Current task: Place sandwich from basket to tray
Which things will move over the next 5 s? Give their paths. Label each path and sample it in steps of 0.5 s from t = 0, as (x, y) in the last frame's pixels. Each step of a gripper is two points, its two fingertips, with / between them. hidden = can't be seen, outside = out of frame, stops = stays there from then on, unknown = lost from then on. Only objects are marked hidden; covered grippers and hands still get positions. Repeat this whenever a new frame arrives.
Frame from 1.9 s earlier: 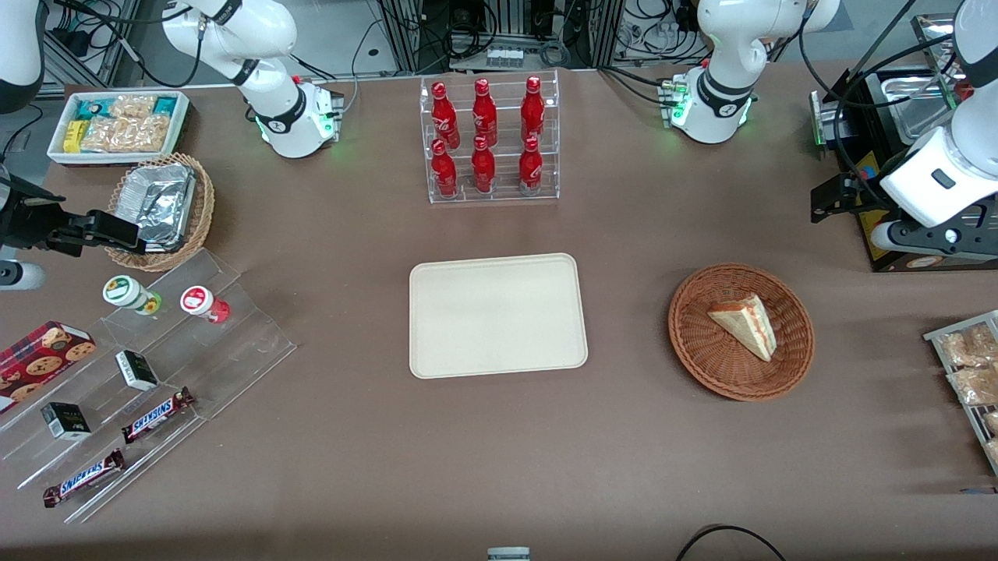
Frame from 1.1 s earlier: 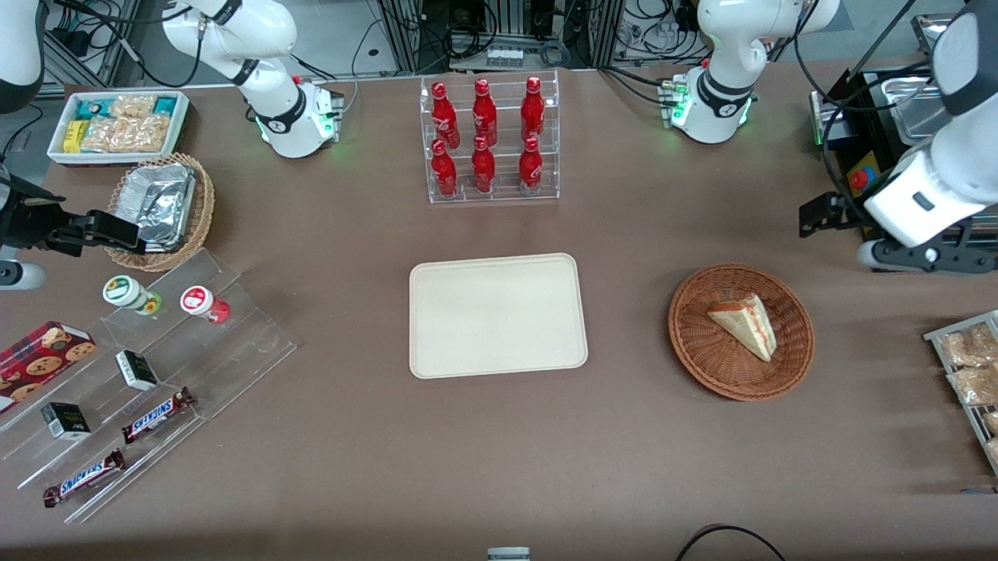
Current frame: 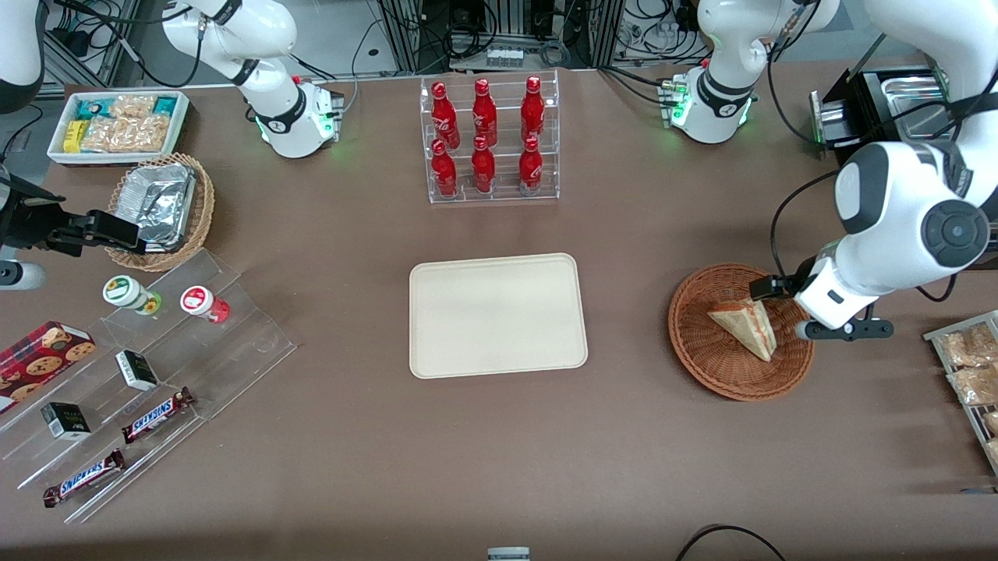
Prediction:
triangular sandwich: (747, 324) (747, 324) (747, 324) (747, 324) (747, 324) (747, 325) (748, 324) (713, 324) (663, 326) (584, 323) (528, 315)
gripper: (755, 297)/(804, 295) (750, 320)/(789, 298) (745, 326)/(775, 298) (739, 323)/(767, 295) (734, 327)/(762, 299) (735, 326)/(753, 307) (741, 318)/(749, 310) (738, 316)/(744, 311) (680, 308)/(688, 305) (577, 301)/(585, 300) (521, 293)/(529, 293)

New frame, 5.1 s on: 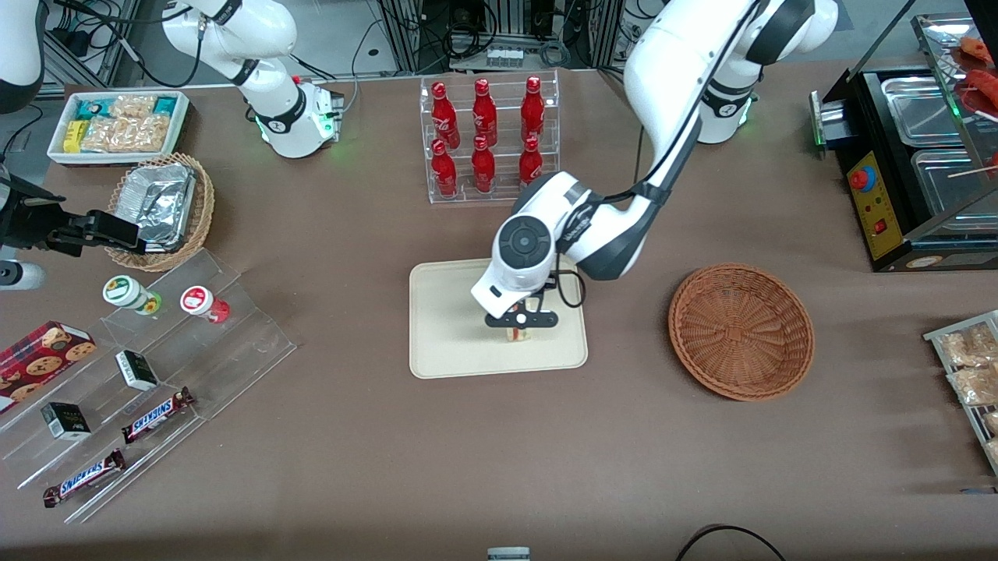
gripper: (515, 290)/(523, 290) (514, 290)/(521, 290) (509, 295)/(516, 294) (502, 294)/(509, 293) (497, 295)/(504, 294) (498, 297)/(505, 296) (495, 297)/(512, 295) (481, 299)/(521, 293) (476, 298)/(519, 291) (506, 300)/(555, 295) (618, 305)/(671, 306)

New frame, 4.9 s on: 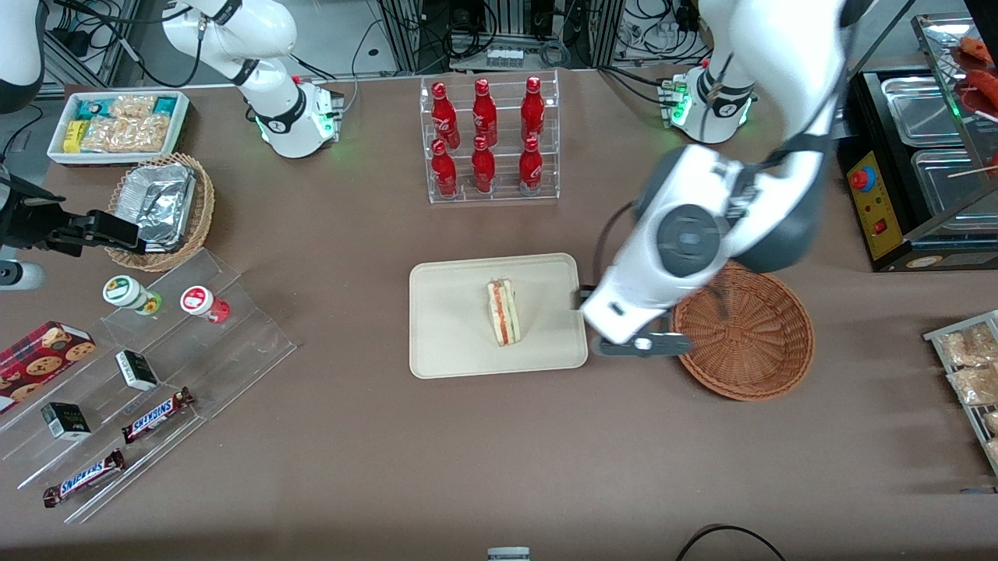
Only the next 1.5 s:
gripper: (588, 308)/(641, 307) (721, 294)/(777, 298) (803, 273)/(860, 277) (810, 235)/(871, 240)

